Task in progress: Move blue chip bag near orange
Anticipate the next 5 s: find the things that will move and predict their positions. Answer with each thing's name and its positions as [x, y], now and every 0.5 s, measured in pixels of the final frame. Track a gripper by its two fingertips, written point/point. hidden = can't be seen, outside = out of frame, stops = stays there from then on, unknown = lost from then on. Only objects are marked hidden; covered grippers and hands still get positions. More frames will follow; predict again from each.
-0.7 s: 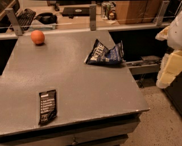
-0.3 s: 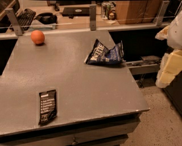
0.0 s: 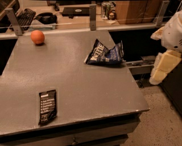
blue chip bag: [106, 55] [106, 55] [106, 55] [105, 55] [104, 51] [105, 48] [105, 44] [102, 44] [95, 39] [86, 33] [78, 34]
robot gripper: [153, 82]/[152, 37] [134, 74]/[136, 38] [120, 69]/[123, 38] [115, 67]/[118, 40] [111, 58]/[113, 47] [113, 52]/[114, 45] [113, 47]/[114, 43] [110, 46]/[112, 42] [102, 41]/[103, 37] [92, 34]/[93, 31] [84, 35]/[85, 32]

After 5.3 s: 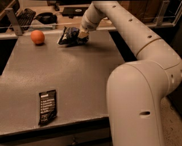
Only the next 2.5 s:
blue chip bag: [73, 36] [67, 36] [63, 36] [61, 36] [60, 38] [59, 40]
robot gripper: [79, 37]/[79, 34] [73, 37]/[73, 34] [70, 36]/[70, 33] [68, 38]/[69, 33] [67, 42]/[69, 32] [66, 46]/[70, 31]

